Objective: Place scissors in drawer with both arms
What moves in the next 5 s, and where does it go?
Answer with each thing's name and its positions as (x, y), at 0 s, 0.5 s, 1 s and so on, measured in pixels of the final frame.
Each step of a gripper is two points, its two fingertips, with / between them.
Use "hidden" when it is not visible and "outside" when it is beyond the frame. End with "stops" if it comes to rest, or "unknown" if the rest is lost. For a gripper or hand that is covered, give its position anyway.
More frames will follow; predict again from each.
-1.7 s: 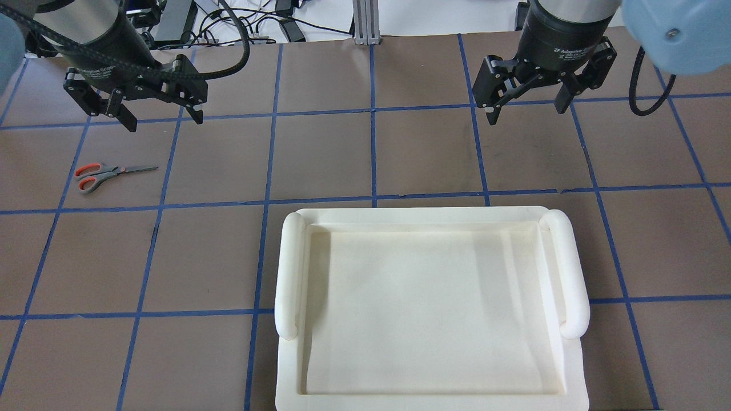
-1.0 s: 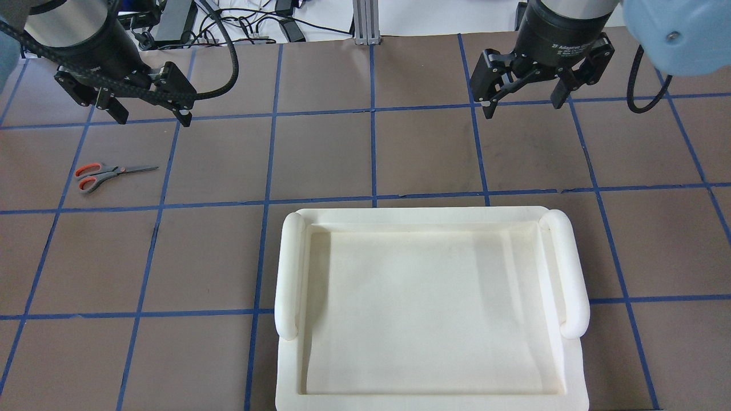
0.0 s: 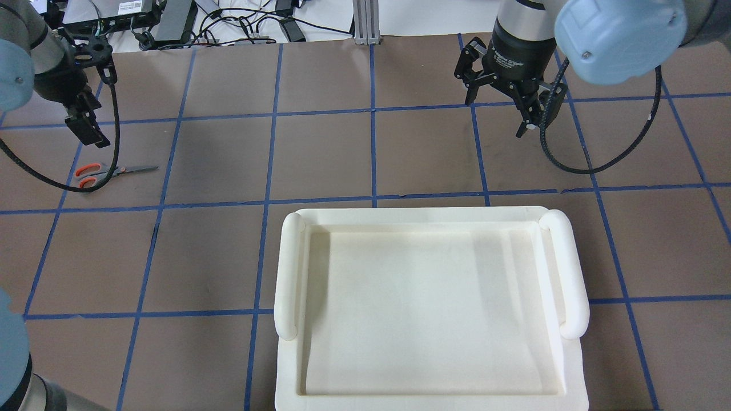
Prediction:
robot's left gripper: (98, 109)/(107, 144) (106, 128)/(102, 162) (112, 142)/(107, 173) (111, 153)/(105, 181) (110, 158)/(103, 185) (114, 163)/(109, 185) (117, 166)/(112, 185) (115, 169)/(112, 181) (114, 168)/(111, 179) (114, 167)/(111, 178) (112, 162)/(109, 173)
robot's right gripper: (472, 104)/(519, 132) (432, 126)/(456, 163) (415, 150)/(427, 186) (408, 165)/(413, 199) (411, 177)/(414, 210) (410, 183)/(412, 215) (412, 188)/(413, 220) (413, 193)/(415, 225) (413, 198)/(415, 228) (413, 201)/(415, 230) (414, 205)/(416, 235)

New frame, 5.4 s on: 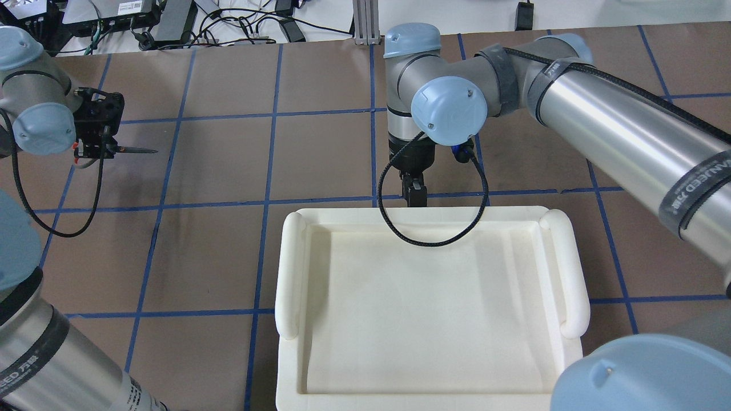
orange-handled scissors: (112, 151) (126, 133) (153, 126) (172, 128) (185, 132) (195, 134) (203, 135) (209, 137) (215, 137) stops
wooden drawer with white handle: hidden (409, 255) (409, 245) (409, 231) (410, 221) (411, 210) (411, 200) (411, 195) (411, 192) stops
robot's left gripper: (116, 146)/(113, 157) (133, 127)/(130, 139) (160, 117)/(158, 130) (177, 121)/(175, 134) (190, 126)/(188, 138) (199, 128)/(197, 141) (207, 130)/(206, 142) (214, 131)/(213, 144) (218, 131)/(218, 143) (218, 132)/(218, 145) (226, 134)/(226, 147)
robot's right gripper: (410, 198)/(416, 228) (407, 187)/(416, 217) (404, 174)/(414, 206) (403, 161)/(414, 192) (405, 153)/(417, 183) (407, 143)/(420, 172) (408, 132)/(422, 161) (409, 129)/(424, 157) (408, 124)/(424, 152) (408, 120)/(423, 148) (412, 113)/(429, 143)

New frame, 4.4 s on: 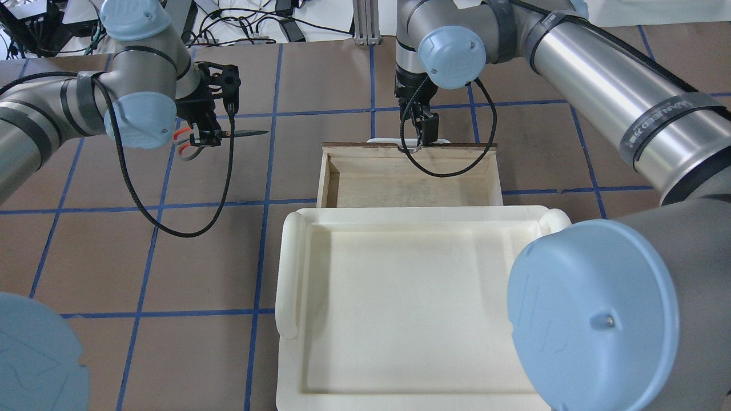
orange-handled scissors: (215, 137) (216, 137) (217, 138) (224, 138) (261, 140) (323, 161) (368, 182) (391, 190) (400, 196) (402, 198) (404, 201)
robot's left gripper: (218, 132)/(218, 144) (225, 134)/(225, 146) (222, 132)/(223, 145) (222, 132)/(222, 145) (264, 131)/(265, 145) (328, 157)/(331, 172) (363, 175)/(369, 190) (386, 182)/(391, 197) (392, 192)/(397, 206) (392, 195)/(397, 209) (393, 198)/(398, 212)
robot's right gripper: (407, 120)/(423, 148) (412, 114)/(428, 144) (419, 97)/(445, 128) (433, 82)/(466, 112) (460, 64)/(508, 84) (495, 55)/(555, 63) (516, 62)/(579, 61) (524, 64)/(588, 61) (525, 73)/(588, 69) (523, 73)/(586, 70) (508, 73)/(569, 74)

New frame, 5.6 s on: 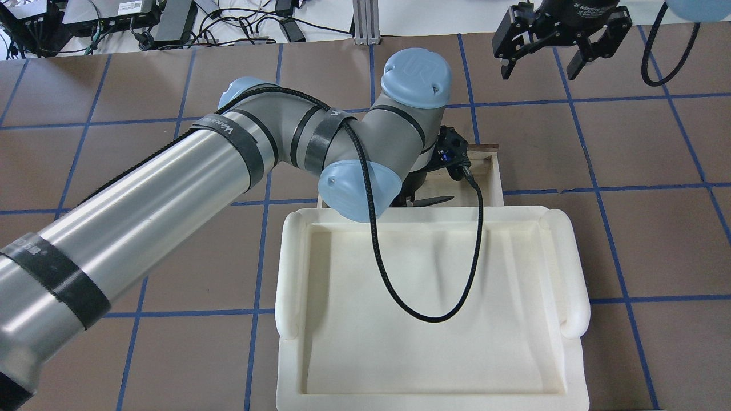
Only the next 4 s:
robot's left gripper: (393, 203)/(399, 218) (391, 196)/(402, 224) (394, 170)/(407, 204) (340, 117)/(357, 152) (275, 98)/(301, 129) (220, 109)/(274, 123) (185, 130)/(248, 128) (167, 132)/(232, 128) (164, 132)/(229, 128)
robot's right gripper: (507, 74)/(567, 74) (507, 74)/(567, 74) (508, 73)/(568, 73) (508, 73)/(568, 74) (506, 85)/(566, 85) (508, 94)/(569, 94) stops

